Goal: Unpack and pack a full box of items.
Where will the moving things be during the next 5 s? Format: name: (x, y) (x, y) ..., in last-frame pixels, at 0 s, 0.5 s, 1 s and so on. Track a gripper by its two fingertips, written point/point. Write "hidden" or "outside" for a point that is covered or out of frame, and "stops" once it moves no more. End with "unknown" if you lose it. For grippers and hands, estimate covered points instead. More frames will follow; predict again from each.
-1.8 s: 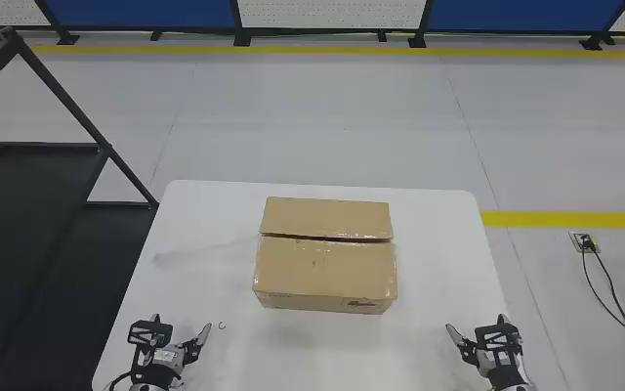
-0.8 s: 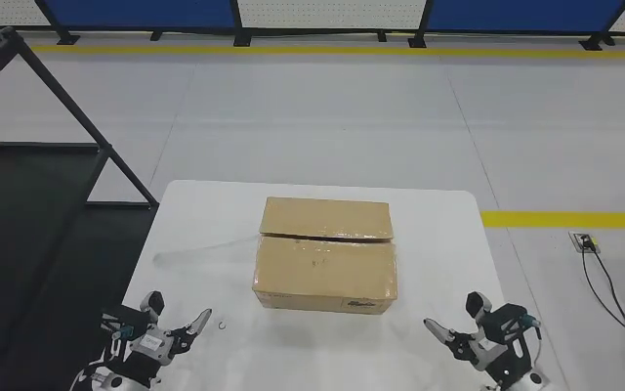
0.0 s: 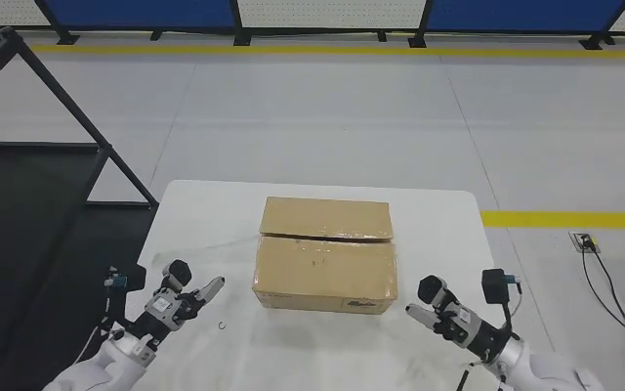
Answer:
cardboard box: (325, 256) (325, 256) (325, 256) (325, 256) (325, 256) (325, 257) (325, 260) (325, 266) (324, 271) stops
robot's left gripper: (181, 264)/(225, 282) (188, 265)/(229, 284) (206, 249)/(235, 256) (213, 250)/(234, 253) (219, 249)/(239, 252) (210, 241)/(227, 241) (234, 261)/(251, 273) (259, 298)/(275, 325) (261, 305)/(276, 330) stops
robot's right gripper: (408, 311)/(423, 281) (412, 301)/(421, 273) (406, 260)/(411, 248) (399, 252)/(396, 245) (417, 268)/(396, 252) (416, 312)/(394, 277) (404, 342)/(391, 298) (400, 351)/(388, 307) (402, 337)/(388, 302) (403, 290)/(383, 280) (372, 244)/(371, 255)

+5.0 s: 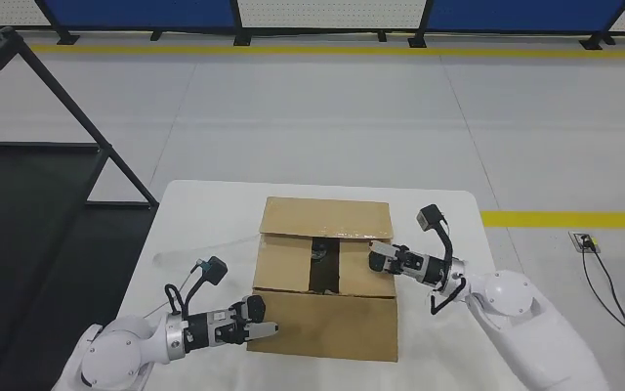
cardboard box: (324, 274) (324, 274) (324, 272) (324, 270) (325, 260) (325, 262) (323, 269) (322, 270) (322, 264) (322, 264) (328, 263)
robot's left gripper: (262, 305)/(276, 330) (262, 305)/(276, 330) (262, 305)/(276, 330) (262, 305)/(276, 330) (262, 305)/(276, 330) (262, 305)/(276, 330) (262, 305)/(276, 330) (262, 303)/(276, 328) (231, 277)/(240, 286) (242, 279)/(263, 283) (254, 284)/(276, 291)
robot's right gripper: (372, 244)/(371, 255) (369, 221)/(366, 237) (364, 209)/(361, 227) (363, 183)/(359, 201) (369, 147)/(366, 174) (354, 150)/(362, 178) (342, 158)/(357, 187) (344, 153)/(356, 182) (347, 152)/(351, 183) (357, 158)/(347, 193) (327, 190)/(332, 220)

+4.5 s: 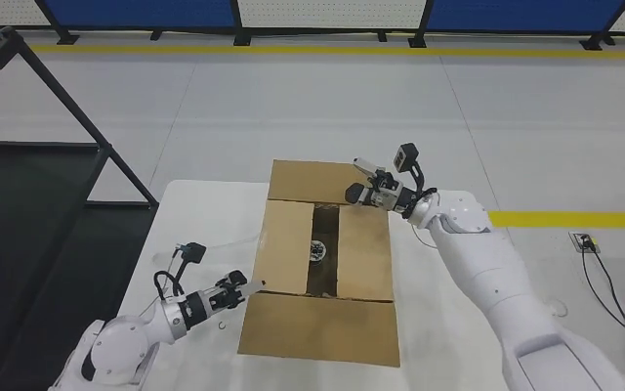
robot's left gripper: (242, 279)/(263, 283) (254, 284)/(276, 291) (256, 284)/(278, 291) (241, 280)/(257, 284) (236, 280)/(253, 287) (201, 274)/(211, 273) (191, 274)/(196, 268) (184, 269)/(188, 260) (197, 279)/(207, 276) (195, 282)/(213, 274) (186, 291)/(209, 277)
robot's right gripper: (357, 158)/(347, 193) (327, 190)/(332, 220) (312, 213)/(326, 237) (302, 219)/(314, 244) (299, 203)/(300, 231) (271, 194)/(272, 220) (261, 198)/(264, 225) (244, 201)/(246, 230) (220, 217)/(232, 243) (230, 208)/(234, 232) (265, 198)/(255, 218)

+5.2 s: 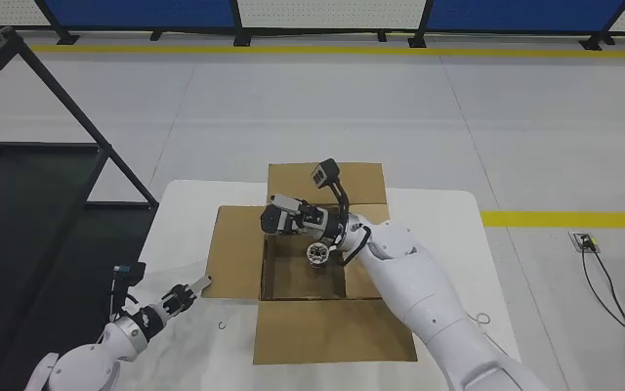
robot's left gripper: (185, 292)/(210, 277) (183, 296)/(209, 279) (184, 294)/(209, 277) (180, 290)/(200, 273) (172, 281)/(176, 262) (172, 280)/(175, 263) (163, 268)/(163, 259) (182, 260)/(173, 261) (220, 265)/(229, 258) (233, 262)/(259, 250) (246, 250)/(277, 238)
robot's right gripper: (275, 197)/(263, 217) (283, 201)/(270, 221) (236, 229)/(251, 248) (225, 232)/(249, 252) (225, 232)/(250, 252) (230, 223)/(249, 244) (253, 211)/(259, 232) (278, 211)/(276, 230) (328, 222)/(309, 236) (346, 242)/(326, 249) (361, 257)/(339, 260)

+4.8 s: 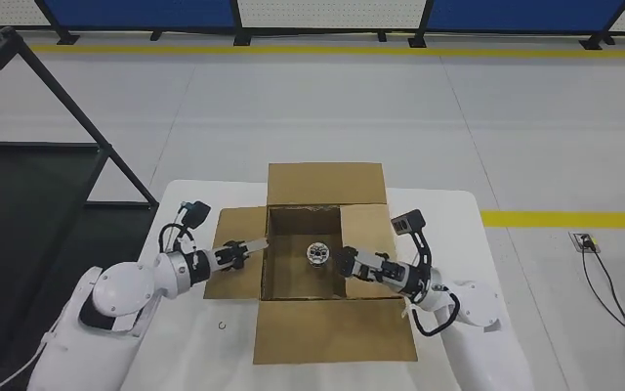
cardboard box: (319, 263) (319, 263) (333, 260) (341, 257) (342, 257) (342, 257) (342, 258) (340, 260) (330, 263) (320, 265) (320, 265)
robot's left gripper: (239, 255)/(268, 241) (261, 245)/(294, 236) (287, 245)/(321, 236) (290, 243)/(323, 232) (264, 241)/(297, 234) (271, 236)/(306, 229) (257, 223)/(281, 206) (246, 212)/(263, 194) (227, 205)/(238, 188) (208, 208)/(211, 195) (225, 215)/(234, 207)
robot's right gripper: (359, 254)/(337, 257) (362, 261)/(341, 263) (369, 273)/(347, 272) (371, 267)/(351, 270) (349, 247)/(343, 263) (315, 252)/(320, 271) (292, 255)/(302, 274) (281, 257)/(292, 274) (265, 254)/(281, 269) (255, 250)/(273, 264) (307, 258)/(308, 262)

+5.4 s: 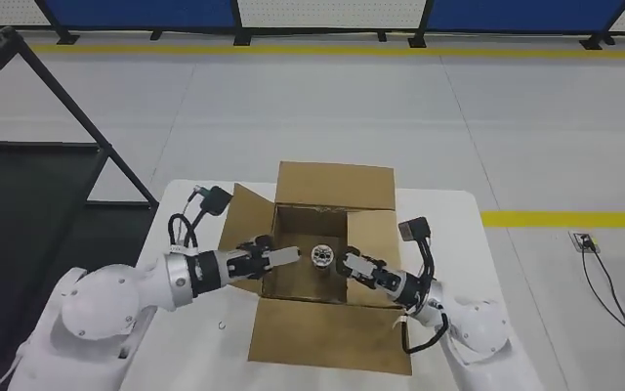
cardboard box: (320, 265) (320, 265) (320, 265) (320, 265) (320, 265) (321, 265) (326, 262) (327, 261) (327, 261) (332, 260) (338, 259)
robot's left gripper: (271, 248)/(299, 253) (277, 249)/(314, 258) (305, 238)/(336, 227) (341, 239)/(380, 226) (343, 250)/(380, 236) (344, 255)/(381, 242) (349, 246)/(381, 234) (358, 234)/(392, 225) (387, 228)/(430, 223) (388, 222)/(431, 217) (336, 199)/(365, 195)
robot's right gripper: (347, 259)/(339, 256) (361, 259)/(353, 259) (408, 279)/(384, 268) (418, 288)/(391, 273) (411, 287)/(387, 271) (417, 288)/(391, 271) (409, 290)/(385, 270) (387, 300)/(373, 279) (371, 321)/(364, 292) (391, 294)/(388, 273) (429, 267)/(422, 263)

